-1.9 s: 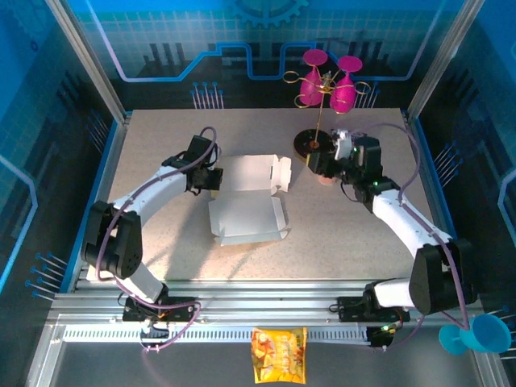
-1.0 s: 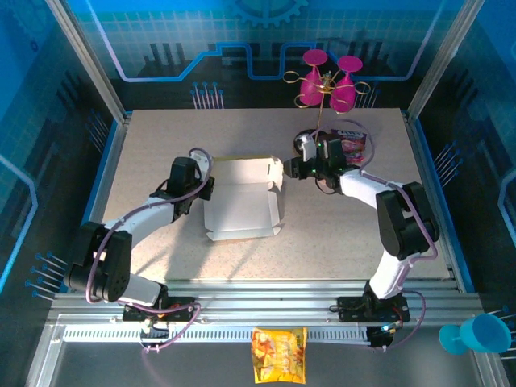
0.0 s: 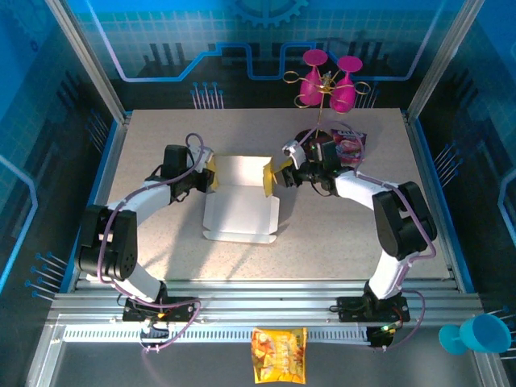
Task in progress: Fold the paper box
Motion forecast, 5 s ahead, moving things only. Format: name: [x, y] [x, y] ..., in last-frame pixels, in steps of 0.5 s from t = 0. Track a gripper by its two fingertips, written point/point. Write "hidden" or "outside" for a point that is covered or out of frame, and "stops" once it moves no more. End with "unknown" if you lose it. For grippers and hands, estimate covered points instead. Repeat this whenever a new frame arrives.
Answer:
robot's right gripper: [273, 175]/[280, 168] [274, 180]/[280, 171] [277, 186]/[283, 177] [284, 177]/[292, 167] [296, 167]/[301, 162] [282, 174]/[287, 168] [275, 174]/[281, 166] [272, 171]/[278, 163] [269, 165]/[275, 160] [269, 161]/[271, 160] [268, 160]/[269, 160]

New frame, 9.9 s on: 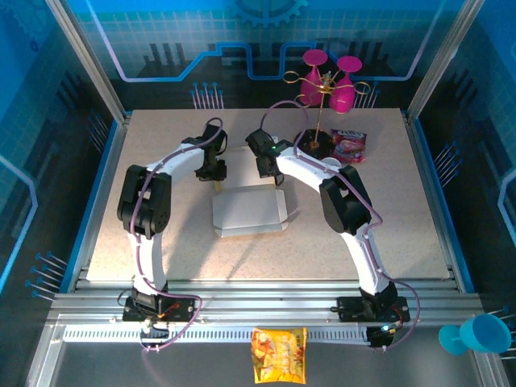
robot's left gripper: [211, 178]/[217, 178] [215, 179]/[216, 179] [211, 179]/[218, 179] [210, 176]/[221, 175] [214, 174]/[214, 174] [208, 170]/[221, 168] [194, 153]/[206, 143] [210, 160]/[216, 152] [210, 163]/[214, 157] [209, 168]/[212, 163] [211, 170]/[212, 167]
robot's right gripper: [275, 168]/[275, 168] [274, 168]/[275, 168] [274, 169]/[274, 168] [273, 168]/[274, 168] [273, 168]/[273, 168] [273, 169]/[274, 168] [272, 166]/[272, 166] [271, 166]/[272, 166] [271, 167]/[271, 166] [270, 167]/[271, 167] [270, 179]/[280, 177]

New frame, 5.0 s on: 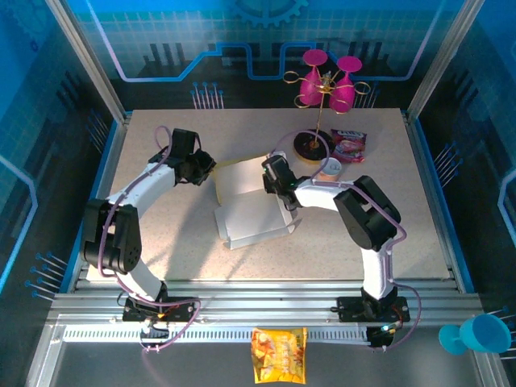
robot's left gripper: [211, 169]/[213, 167] [212, 168]/[212, 167] [212, 164]/[212, 163] [211, 160]/[211, 160] [211, 160]/[211, 160] [211, 165]/[211, 165] [210, 172]/[210, 172] [210, 175]/[210, 175] [210, 178]/[210, 178] stops
robot's right gripper: [270, 178]/[281, 176] [274, 164]/[290, 166] [277, 141]/[287, 148] [275, 147]/[285, 155] [272, 152]/[276, 155] [273, 156]/[274, 157] [272, 168]/[274, 169] [272, 168]/[274, 169] [272, 172]/[278, 175] [293, 199]/[301, 206] [282, 226]/[287, 232]

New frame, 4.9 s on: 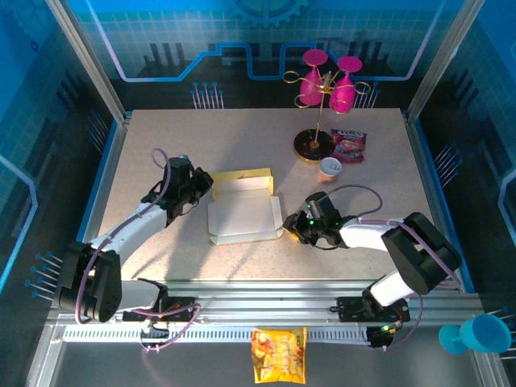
yellow and white paper box: [244, 206] [243, 207] [247, 197] [266, 176] [288, 173] [269, 164] [260, 168] [258, 173] [256, 178] [253, 180] [248, 172]
robot's left gripper: [209, 180]/[209, 180] [209, 180]/[209, 180] [206, 183]/[212, 179] [193, 179]/[208, 161] [206, 166]/[221, 156] [253, 158]/[259, 137] [266, 163]/[267, 149] [261, 156]/[261, 156] [245, 152]/[245, 152] [236, 157]/[236, 157] [233, 157]/[231, 150]
robot's right gripper: [284, 227]/[290, 232] [276, 230]/[279, 234] [279, 232]/[279, 232] [309, 187]/[309, 187] [325, 171]/[326, 171] [310, 152]/[310, 152] [296, 149]/[297, 149] [282, 165]/[292, 153] [314, 144]/[331, 153] [287, 158]/[289, 177] [279, 160]/[279, 160]

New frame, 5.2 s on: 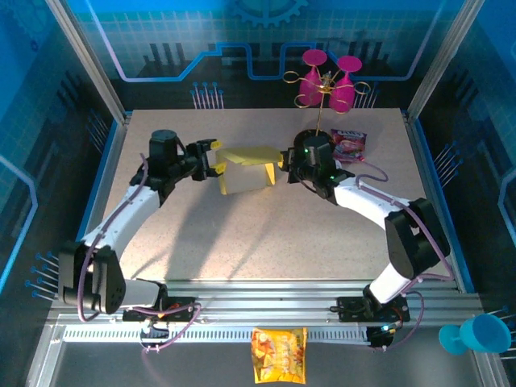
yellow and white paper box: [247, 167] [244, 156] [243, 160] [242, 160] [244, 160] [245, 159] [244, 156] [247, 162] [251, 170] stops
robot's left gripper: [225, 162]/[222, 146] [217, 152]/[215, 138] [224, 158]/[225, 145] [228, 163]/[230, 150] [234, 159]/[234, 155] [235, 160]/[236, 154] [229, 151]/[229, 151] [226, 157]/[226, 157] [227, 167]/[227, 166] stops
robot's right gripper: [279, 157]/[279, 158] [280, 151]/[280, 151] [278, 151]/[278, 152] [278, 152]/[278, 152] [278, 153]/[278, 154] [279, 150]/[279, 151] [282, 137]/[287, 152] [313, 132]/[321, 144] [294, 136]/[302, 146] [285, 144]/[292, 153] [282, 149]/[287, 157]

